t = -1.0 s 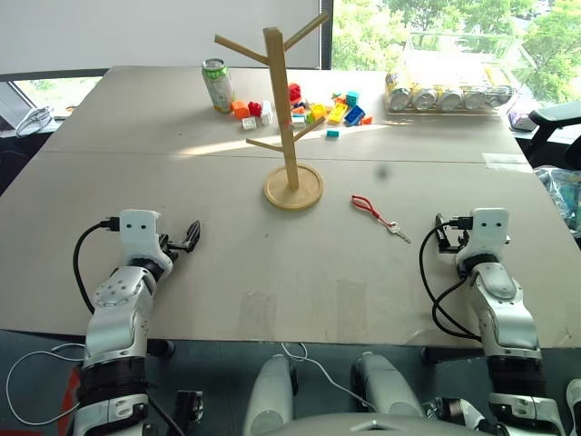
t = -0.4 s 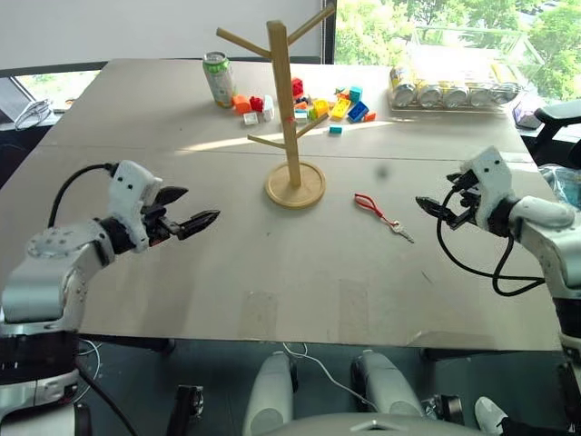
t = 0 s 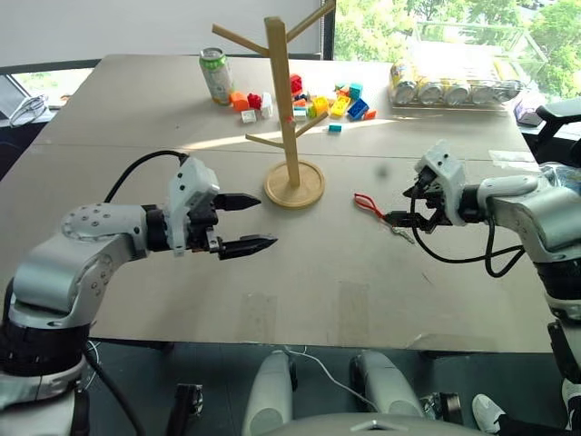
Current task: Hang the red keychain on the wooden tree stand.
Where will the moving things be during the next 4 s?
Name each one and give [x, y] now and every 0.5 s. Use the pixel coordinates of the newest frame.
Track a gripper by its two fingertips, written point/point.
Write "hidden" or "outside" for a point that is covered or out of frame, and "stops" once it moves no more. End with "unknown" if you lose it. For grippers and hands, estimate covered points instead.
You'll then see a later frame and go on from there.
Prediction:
red keychain with key: [381, 216] [381, 216] [381, 216] [379, 217] [338, 158] [300, 143] [303, 149] [300, 146] [297, 142]
left gripper: [278, 239]/[261, 201] [281, 237]/[263, 200] [279, 235]/[260, 198] [282, 233]/[263, 196] [267, 208]/[242, 181] [254, 189]/[229, 165] [247, 186]/[222, 161] [241, 183]/[214, 158] [234, 181]/[206, 155]
right gripper: [380, 218]/[403, 193] [359, 227]/[381, 197] [363, 222]/[380, 198] [372, 214]/[376, 209] [342, 167]/[347, 163] [305, 149]/[310, 143] [305, 153]/[316, 138] [307, 159]/[328, 134] [309, 165]/[340, 129]

